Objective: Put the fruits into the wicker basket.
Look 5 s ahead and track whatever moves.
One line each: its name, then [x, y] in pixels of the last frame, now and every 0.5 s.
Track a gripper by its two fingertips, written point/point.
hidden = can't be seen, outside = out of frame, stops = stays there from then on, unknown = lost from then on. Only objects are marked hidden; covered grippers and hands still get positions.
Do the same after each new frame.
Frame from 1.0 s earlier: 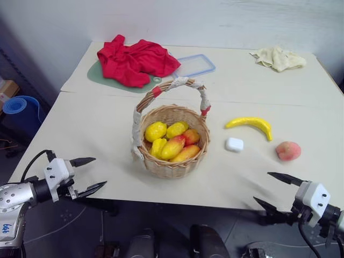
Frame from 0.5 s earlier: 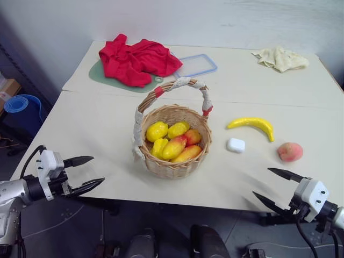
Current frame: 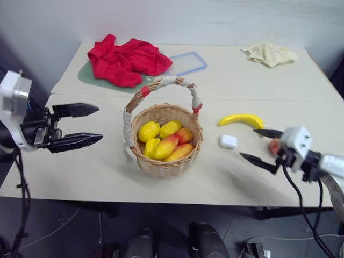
yellow banana: [246, 119] [246, 119] [246, 119] [246, 119] [246, 119] [246, 119] [246, 119] [257, 114] [248, 121] [218, 126] [188, 130]
wicker basket: [167, 134] [167, 134] [167, 134] [167, 134] [167, 134] [167, 134] [167, 134] [167, 134] [168, 134] [171, 133] [174, 133]
left gripper: [99, 109]/[103, 136] [113, 114]/[112, 146] [118, 109]/[117, 141] [122, 103]/[122, 136] [124, 100]/[124, 132] [123, 101]/[124, 131] [122, 101]/[124, 130] [123, 99]/[125, 129] [122, 102]/[123, 131] [120, 107]/[121, 135] [118, 111]/[119, 138]
right gripper: [253, 130]/[239, 153] [228, 133]/[220, 148] [275, 147]/[269, 158] [322, 161]/[318, 167] [324, 157]/[320, 162] [283, 134]/[277, 142] [250, 115]/[243, 125] [266, 109]/[260, 118] [281, 122]/[272, 132] [307, 141]/[293, 150] [333, 160]/[315, 169]

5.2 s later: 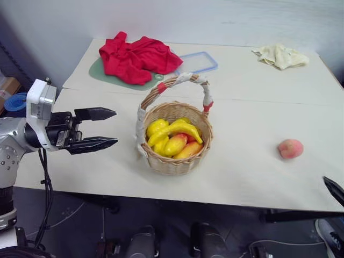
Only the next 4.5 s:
yellow banana: [176, 131] [169, 132] [170, 132] [169, 131] [169, 131] [167, 130] [167, 132] [191, 120] [260, 101] [307, 101]
pink peach: [290, 149] [284, 145] [284, 145] [245, 136] [195, 126] [173, 126] [172, 127] [190, 111] [254, 87] [307, 91]
wicker basket: [175, 133] [168, 133] [168, 133] [168, 133] [168, 133] [168, 133] [166, 134] [192, 119] [261, 99] [304, 104]
left gripper: [117, 113]/[118, 140] [119, 110]/[120, 136] [121, 109]/[122, 136] [121, 110]/[123, 136] [119, 110]/[121, 136] [111, 110]/[116, 135] [113, 109]/[118, 135] [121, 108]/[125, 134] [133, 106]/[135, 131] [139, 105]/[140, 130]
right gripper: [343, 168]/[323, 176] [330, 151]/[312, 160] [301, 136]/[283, 145] [249, 129]/[239, 142] [213, 116]/[207, 132] [227, 107]/[220, 126] [203, 109]/[201, 119] [219, 101]/[219, 106] [294, 93]/[293, 97] [336, 103]/[335, 106]

